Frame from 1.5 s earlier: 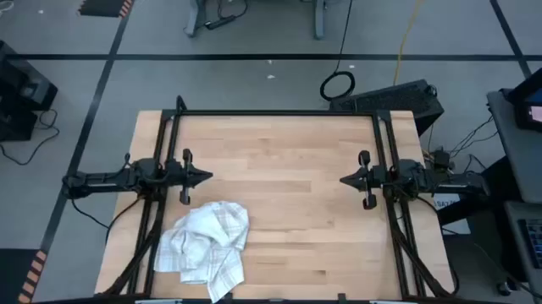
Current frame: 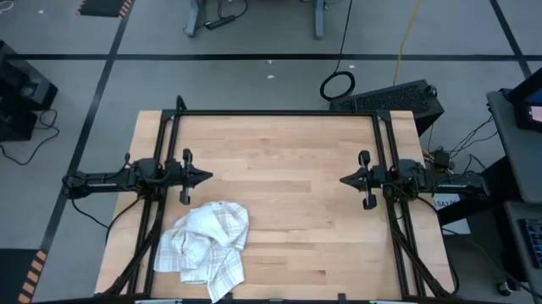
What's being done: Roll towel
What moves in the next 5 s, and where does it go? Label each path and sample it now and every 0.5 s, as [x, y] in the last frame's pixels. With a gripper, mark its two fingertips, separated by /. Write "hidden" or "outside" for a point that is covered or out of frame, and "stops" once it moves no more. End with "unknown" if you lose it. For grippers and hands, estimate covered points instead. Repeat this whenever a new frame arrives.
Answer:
robot's left gripper: [213, 175]/[213, 176] [213, 175]/[213, 176] [213, 175]/[213, 176] [213, 175]/[213, 176] [213, 175]/[213, 176] [213, 175]/[213, 176] [213, 175]/[213, 176] [213, 175]/[213, 176] [213, 175]/[213, 175] [208, 166]/[208, 167] [193, 142]/[193, 144]
robot's right gripper: [340, 180]/[340, 180] [340, 180]/[340, 180] [340, 180]/[340, 180] [340, 180]/[340, 180] [340, 180]/[340, 180] [340, 180]/[340, 180] [341, 179]/[341, 179] [354, 162]/[354, 162] [347, 154]/[347, 154] [341, 159]/[341, 159] [333, 163]/[333, 163]

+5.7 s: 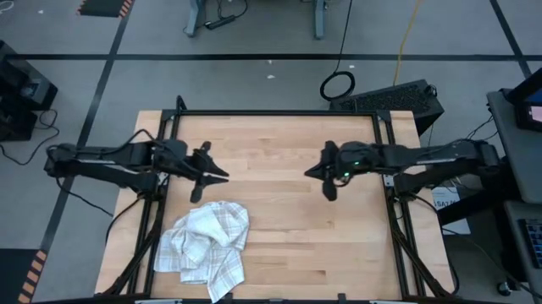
white plaid towel: [206, 247] [206, 247] [206, 247] [207, 248] [209, 249] [213, 243] [222, 232] [226, 228] [230, 224] [235, 220] [235, 218]
robot's left gripper: [230, 175]/[229, 180] [230, 184]/[229, 188] [220, 205]/[219, 212] [216, 216]/[215, 231] [223, 225]/[223, 225] [227, 216]/[227, 216] [242, 184]/[242, 185] [252, 181]/[252, 181] [257, 178]/[257, 178] [254, 177]/[254, 177] [255, 171]/[255, 171]
robot's right gripper: [303, 175]/[303, 175] [272, 200]/[272, 200] [264, 205]/[264, 205] [273, 206]/[273, 206] [291, 212]/[291, 212] [290, 221]/[290, 221] [265, 218]/[265, 217] [263, 212]/[267, 197] [260, 197]/[261, 193] [266, 206]/[266, 205] [266, 216]/[269, 202]

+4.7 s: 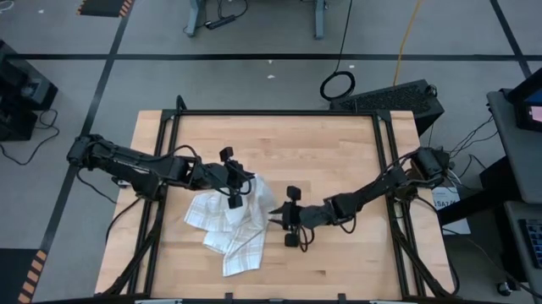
white plaid towel: [235, 219] [235, 217] [235, 217] [235, 217] [235, 217] [237, 215] [239, 213] [241, 214] [245, 215] [251, 216] [257, 218]
robot's left gripper: [255, 174]/[255, 174] [256, 172]/[256, 172] [254, 173]/[254, 174] [253, 173]/[254, 174] [254, 172]/[254, 173] [258, 169]/[258, 170] [257, 170]/[257, 171] [257, 179]/[258, 182] [263, 190]/[262, 205] [271, 189]/[272, 202] [265, 185]/[265, 187]
robot's right gripper: [268, 219]/[268, 213] [260, 212]/[264, 197] [262, 202]/[262, 201] [265, 199]/[265, 199] [265, 223]/[268, 207] [258, 215]/[261, 203] [265, 207]/[265, 207] [276, 201]/[276, 201] [284, 196]/[284, 196] [292, 191]/[292, 191] [298, 191]/[298, 191]

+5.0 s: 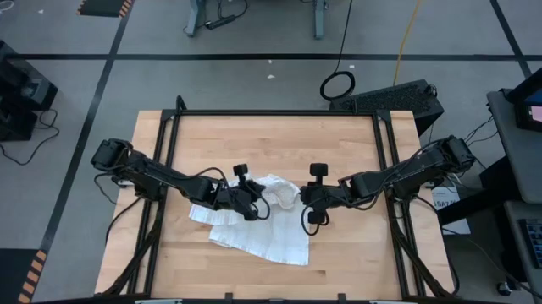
robot's left gripper: [265, 185]/[265, 187] [245, 195]/[246, 207] [244, 194]/[245, 207] [249, 200]/[244, 212] [244, 203]/[237, 213] [243, 197]/[243, 198] [254, 171]/[254, 171] [263, 162]/[264, 162] [267, 173]/[267, 173] [270, 178]/[270, 178] [277, 187]/[277, 188]
robot's right gripper: [298, 191]/[298, 191] [303, 191]/[303, 190] [303, 191]/[303, 191] [303, 191]/[303, 191] [303, 191]/[303, 191] [304, 187]/[304, 187] [307, 192]/[310, 184] [291, 192]/[296, 181] [286, 197]/[290, 181] [282, 192]/[286, 177] [282, 182]/[282, 181]

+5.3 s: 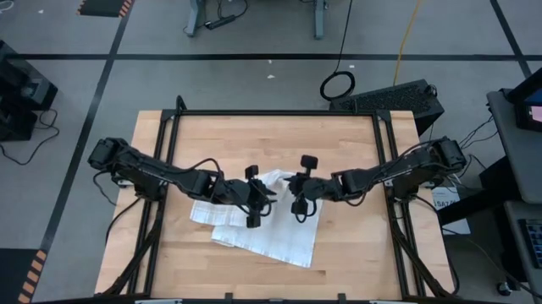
white plaid towel: [258, 215] [258, 215] [258, 215] [258, 215] [259, 215] [262, 214] [268, 214] [271, 214] stops
robot's left gripper: [276, 194]/[277, 201] [259, 185]/[263, 197] [255, 214]/[256, 227] [232, 219]/[232, 232] [217, 214]/[220, 226] [219, 214]/[219, 216] [233, 210]/[233, 210] [246, 180]/[246, 180] [247, 172]/[247, 172] [250, 169]/[250, 169] [252, 178]/[252, 178]
robot's right gripper: [284, 180]/[284, 180] [289, 181]/[289, 181] [290, 179]/[290, 179] [295, 180]/[295, 180] [296, 181]/[296, 181] [298, 182]/[298, 182] [310, 186]/[311, 183] [307, 208]/[309, 198] [311, 238]/[311, 224] [304, 242]/[304, 232] [304, 228]/[304, 228]

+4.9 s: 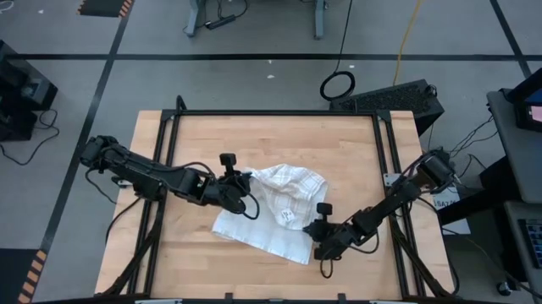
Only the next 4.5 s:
robot's left gripper: [252, 174]/[252, 174] [257, 194]/[257, 194] [248, 203]/[247, 216] [236, 206]/[237, 218] [243, 205]/[245, 215] [242, 202]/[244, 212] [244, 204]/[244, 206] [247, 201]/[249, 206] [249, 204]/[249, 205] [249, 194]/[249, 194]
robot's right gripper: [303, 230]/[303, 229] [312, 209]/[312, 209] [318, 183]/[318, 183] [320, 161]/[320, 161] [319, 160]/[319, 160] [319, 162]/[319, 162] [319, 163]/[319, 163] stops

